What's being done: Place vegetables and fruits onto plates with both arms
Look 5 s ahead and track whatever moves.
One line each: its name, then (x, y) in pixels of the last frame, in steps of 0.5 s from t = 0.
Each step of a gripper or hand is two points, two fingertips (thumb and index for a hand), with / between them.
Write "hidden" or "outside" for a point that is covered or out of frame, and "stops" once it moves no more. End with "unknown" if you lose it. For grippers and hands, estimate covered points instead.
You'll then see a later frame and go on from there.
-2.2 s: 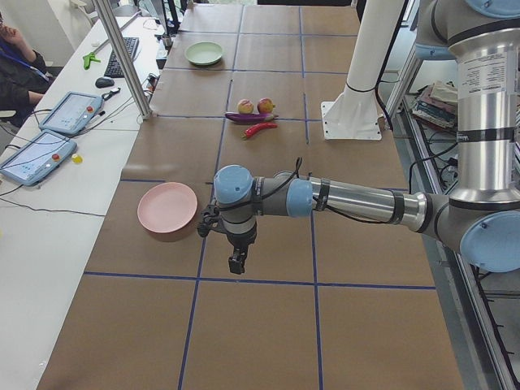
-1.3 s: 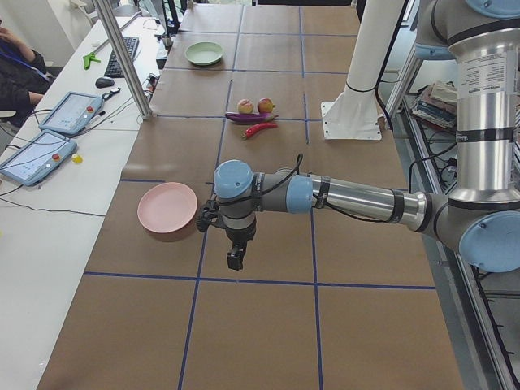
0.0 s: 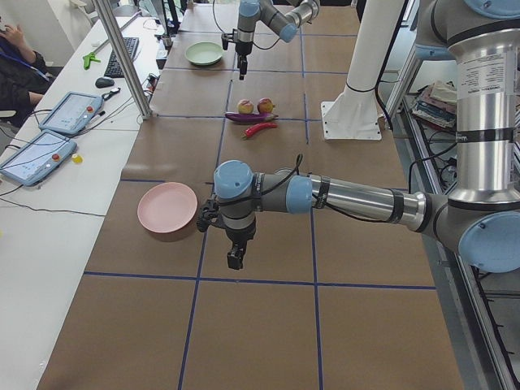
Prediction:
yellow-pink peach: (245, 106) (245, 106) (241, 102) (237, 97) (228, 85) (211, 59) (206, 49) (209, 49) stops
robot's left gripper: (239, 266)/(249, 240) (239, 266)/(249, 239) (239, 266)/(249, 240) (239, 266)/(249, 240) (239, 265)/(249, 239) (239, 265)/(250, 239) (239, 264)/(250, 238) (239, 264)/(250, 238) (236, 262)/(247, 236) (215, 241)/(229, 218) (213, 242)/(227, 219)
robot's right gripper: (240, 80)/(238, 69) (237, 104)/(237, 93) (244, 112)/(242, 101) (243, 111)/(242, 101) (225, 89)/(224, 80) (206, 56)/(203, 48) (207, 50)/(203, 43) (211, 51)/(208, 43) (207, 48)/(204, 40) (212, 47)/(211, 39) (234, 68)/(235, 59)

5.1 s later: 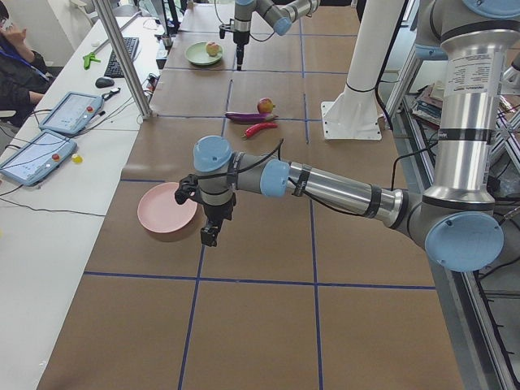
red pomegranate: (265, 106) (265, 106) (265, 106) (260, 102) (255, 99) (245, 90) (229, 77) (213, 63) (204, 55) stops
person's hand: (6, 30)/(7, 24) (6, 30)/(8, 24) (6, 29)/(8, 23) (4, 28)/(7, 21) (3, 26)/(6, 19) (6, 26)/(9, 19) (13, 27)/(17, 21) (20, 28)/(25, 22) (25, 28)/(31, 21) (27, 25)/(32, 18) (29, 22)/(34, 14)
robot's left gripper: (213, 244)/(227, 220) (215, 252)/(228, 227) (215, 252)/(229, 228) (216, 252)/(229, 228) (216, 253)/(229, 228) (216, 253)/(229, 229) (217, 253)/(230, 229) (216, 253)/(229, 229) (212, 248)/(226, 224) (201, 230)/(213, 207) (211, 193)/(222, 174)
robot's right gripper: (238, 71)/(238, 62) (256, 96)/(256, 86) (258, 109)/(258, 97) (263, 111)/(262, 99) (260, 109)/(259, 99) (231, 84)/(230, 75) (204, 59)/(203, 50) (201, 56)/(200, 47) (201, 52)/(199, 42) (206, 32)/(204, 23) (231, 6)/outside

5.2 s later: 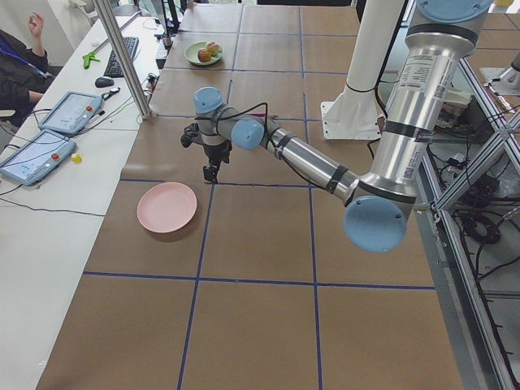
purple eggplant: (249, 117) (249, 117) (249, 117) (249, 117) (249, 117) (243, 116) (227, 117) (189, 146) (179, 171) (171, 196) (169, 203)
robot's left gripper: (217, 177)/(228, 159) (234, 142)/(241, 126) (241, 125)/(243, 112) (244, 124)/(246, 112) (249, 122)/(250, 114) (251, 121)/(252, 115) (229, 120)/(230, 115) (187, 153)/(189, 148) (171, 188)/(173, 183) (170, 193)/(176, 179) (186, 159)/(190, 143)
robot's right gripper: (244, 3)/outside (261, 4)/outside stops

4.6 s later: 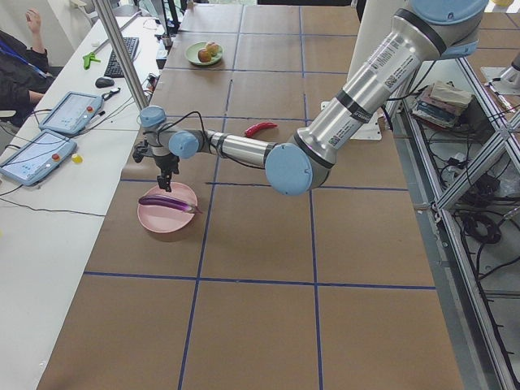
red chili pepper: (259, 128) (259, 128) (259, 128) (259, 128) (259, 128) (254, 130) (229, 138) (204, 157) (192, 171) (185, 181) (179, 191)
person's hand: (27, 18)/(28, 10) (26, 17)/(28, 10) (24, 16)/(26, 9) (19, 14)/(19, 7) (13, 12)/(13, 4) (10, 11)/(10, 3) (16, 16)/(17, 8) stops
robot's left gripper: (171, 187)/(178, 171) (202, 150)/(204, 134) (253, 137)/(248, 124) (264, 134)/(256, 122) (257, 136)/(250, 125) (251, 133)/(249, 129) (228, 139)/(227, 135) (189, 169)/(191, 165) (174, 191)/(176, 187) (165, 195)/(171, 181) (167, 190)/(175, 172)

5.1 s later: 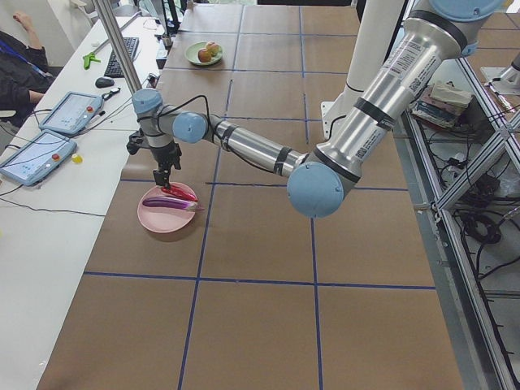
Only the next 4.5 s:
person's hand: (15, 18)/(15, 11) (6, 18)/(8, 11) (1, 18)/(3, 11) stops
robot's left gripper: (168, 189)/(177, 171) (202, 211)/(214, 191) (236, 252)/(245, 227) (257, 269)/(263, 242) stops

